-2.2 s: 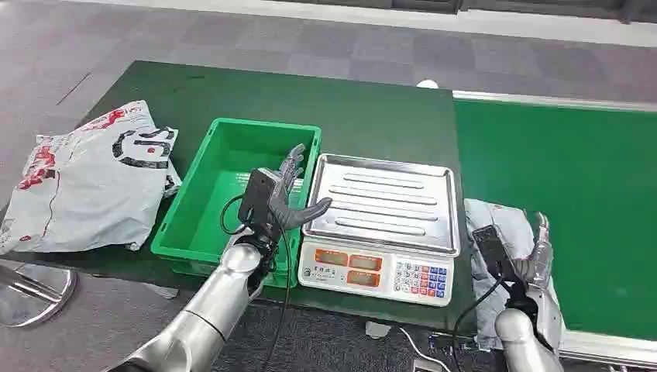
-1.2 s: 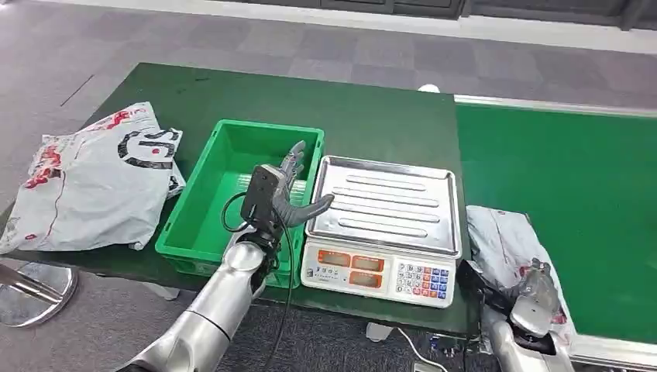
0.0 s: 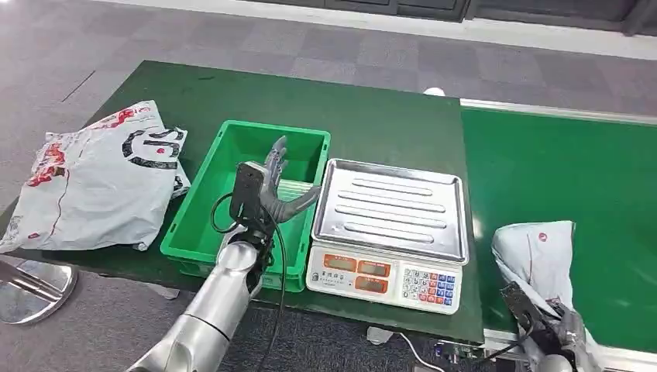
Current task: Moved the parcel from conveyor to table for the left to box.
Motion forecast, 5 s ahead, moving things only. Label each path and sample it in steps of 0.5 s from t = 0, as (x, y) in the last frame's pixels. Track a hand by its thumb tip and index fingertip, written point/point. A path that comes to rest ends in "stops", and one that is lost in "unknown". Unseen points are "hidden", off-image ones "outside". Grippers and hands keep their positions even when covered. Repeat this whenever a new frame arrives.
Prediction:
long grey parcel with red print: (542, 288) (557, 223) (512, 183) (430, 174) (370, 181) (352, 192) (334, 202) (352, 206) (350, 206) stops
plump grey parcel with red print: hidden hidden hidden hidden (651, 238) (646, 245) (643, 249) (640, 254) (635, 258) (631, 262) (626, 266)
left robot hand: (319, 188)/(284, 137) (309, 188)/(272, 137) (307, 187)/(270, 136) (313, 185)/(278, 134) (321, 186)/(288, 133) (325, 181)/(291, 126) (333, 182)/(301, 126) (340, 187)/(308, 129) (351, 203)/(328, 140) (352, 219)/(349, 181) (347, 220)/(348, 198)
right robot hand: (530, 302)/(552, 299) (543, 261)/(570, 246) (507, 227)/(531, 205) (437, 204)/(454, 184) (381, 193)/(396, 180) (356, 214)/(370, 180) (342, 222)/(358, 182) (410, 197)/(445, 173) (449, 183)/(470, 168) (469, 180)/(487, 167) (469, 182)/(483, 166)

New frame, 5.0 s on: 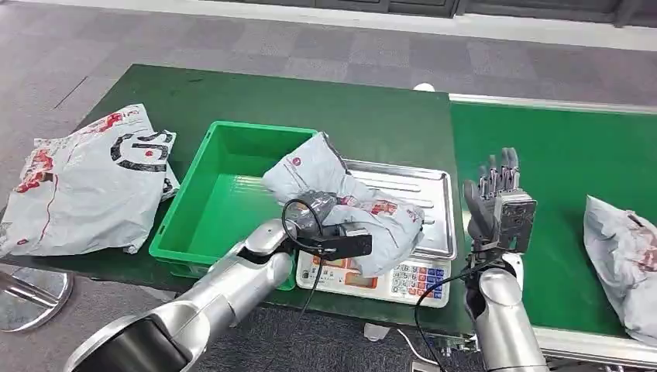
long grey parcel with red print: (347, 209) (334, 201) (294, 172) (254, 143) (230, 138) (230, 170) (230, 184) (229, 186) stops
plump grey parcel with red print: (626, 266) (621, 267) (615, 269) (609, 270) (602, 271) (594, 271) (584, 271) (574, 271) (564, 270) (552, 269) (543, 266)
left robot hand: (347, 220)/(348, 198) (339, 212)/(339, 188) (306, 186)/(302, 158) (272, 160)/(265, 129) (253, 152)/(246, 120) (256, 170)/(251, 142) (267, 168)/(256, 136) (284, 153)/(260, 112) (301, 147)/(268, 100) (318, 174)/(290, 127) (322, 179)/(293, 133)
right robot hand: (469, 182)/(483, 166) (466, 178)/(480, 163) (470, 182)/(485, 167) (474, 186)/(489, 171) (476, 189)/(491, 174) (475, 190)/(489, 177) (473, 191)/(486, 178) (470, 191)/(483, 179) (463, 190)/(476, 177) (463, 200)/(500, 180) (494, 231)/(549, 191)

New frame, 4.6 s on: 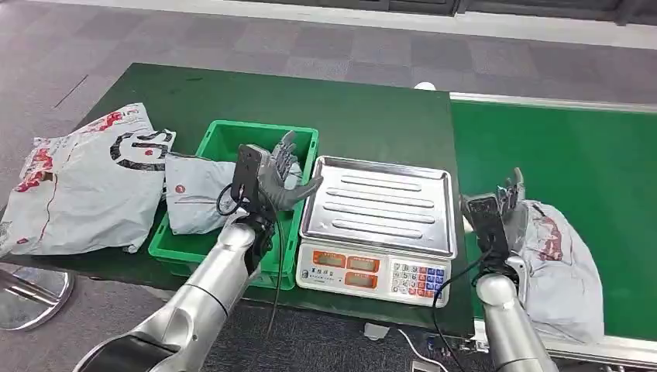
plump grey parcel with red print: (549, 269) (541, 265) (540, 264) (538, 263) (539, 239) (550, 179) (519, 139) (430, 152) (369, 168) (349, 170) (335, 173)
left robot hand: (321, 179)/(294, 132) (322, 179)/(293, 134) (319, 176)/(290, 129) (318, 175)/(287, 128) (309, 176)/(277, 130) (301, 175)/(266, 129) (301, 169)/(264, 122) (306, 159)/(269, 111) (308, 155)/(271, 106) (312, 153)/(272, 102) (314, 149)/(270, 96)
right robot hand: (464, 203)/(506, 182) (502, 237)/(560, 193) (512, 271)/(551, 245) (520, 283)/(551, 269) (527, 262)/(557, 249) (538, 223)/(568, 203) (513, 200)/(540, 173) (437, 201)/(460, 176) (382, 200)/(402, 177) (363, 201)/(381, 171) (362, 196)/(378, 162)

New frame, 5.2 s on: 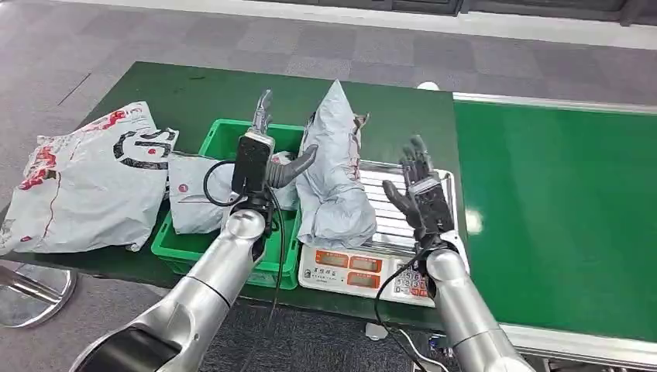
plump grey parcel with red print: (335, 173) (335, 173) (333, 180) (330, 185) (327, 185) (309, 141) (274, 154) (239, 166) (227, 174) stops
flat grey parcel with red print: hidden hidden (655, 291) (651, 296) (647, 299) (644, 302) (639, 303) (635, 305) (631, 305) (627, 307) (622, 307)
left robot hand: (315, 146)/(269, 90) (339, 190)/(335, 125) (340, 214)/(345, 166) (331, 203)/(333, 178) (332, 201)/(338, 177) (316, 150)/(314, 106) (283, 160)/(280, 121) (250, 170)/(246, 137) (246, 179)/(240, 146) (267, 161)/(243, 124) (280, 142)/(249, 95)
right robot hand: (385, 182)/(404, 151) (460, 184)/(487, 162) (462, 183)/(483, 161) (459, 173)/(479, 148) (460, 173)/(480, 148) (456, 180)/(479, 154) (455, 185)/(479, 158) (454, 190)/(479, 161) (458, 197)/(484, 166) (465, 204)/(490, 174) (463, 200)/(485, 175)

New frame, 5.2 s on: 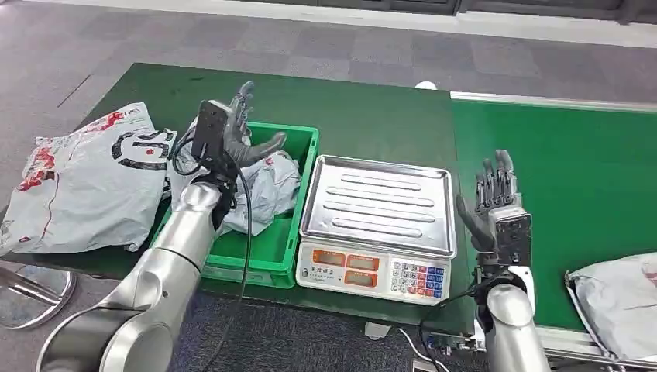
flat grey parcel with red print: (620, 306) (616, 305) (611, 304) (607, 303) (600, 300) (593, 297) (600, 294) (607, 291) (607, 258) (570, 203) (494, 181)
left robot hand: (283, 135)/(251, 82) (304, 157)/(279, 111) (306, 161)/(283, 115) (319, 171)/(293, 124) (321, 179)/(293, 131) (313, 182)/(282, 135) (308, 182)/(277, 135) (304, 183)/(272, 135) (296, 187)/(264, 136) (296, 184)/(261, 133) (299, 178)/(263, 128)
right robot hand: (459, 196)/(479, 174) (448, 186)/(458, 178) (442, 188)/(452, 177) (448, 193)/(480, 168) (482, 224)/(534, 194) (534, 269)/(590, 246) (546, 286)/(593, 269) (558, 304)/(596, 293) (572, 273)/(602, 269) (554, 232)/(581, 225) (481, 223)/(508, 208)

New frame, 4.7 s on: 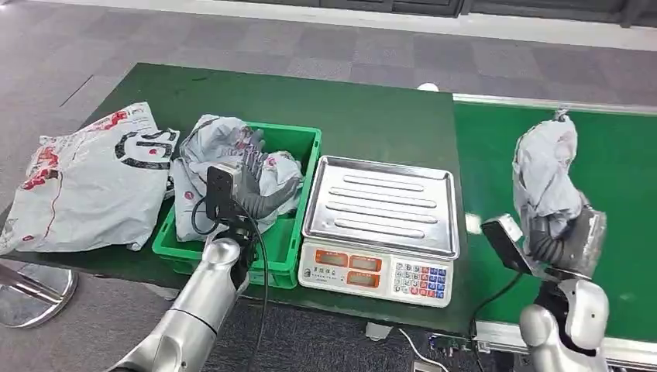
flat grey parcel with red print: (546, 181) (459, 182) (408, 182) (382, 182) (355, 182) (355, 186) (356, 194) (360, 206) (363, 218) (355, 209) (348, 181)
left robot hand: (298, 180)/(261, 130) (300, 176)/(264, 127) (306, 173)/(272, 123) (316, 171)/(283, 118) (325, 169)/(294, 114) (324, 167)/(290, 111) (328, 178)/(300, 126) (340, 205)/(328, 166) (352, 233)/(356, 207) (345, 224)/(348, 201) (336, 197)/(336, 173)
right robot hand: (537, 221)/(565, 211) (443, 224)/(470, 207) (392, 226)/(418, 206) (371, 227)/(395, 206) (349, 228)/(372, 207) (354, 222)/(389, 178) (373, 212)/(414, 159) (413, 196)/(450, 155) (452, 181)/(486, 152) (460, 176)/(492, 151) (461, 176)/(490, 152)

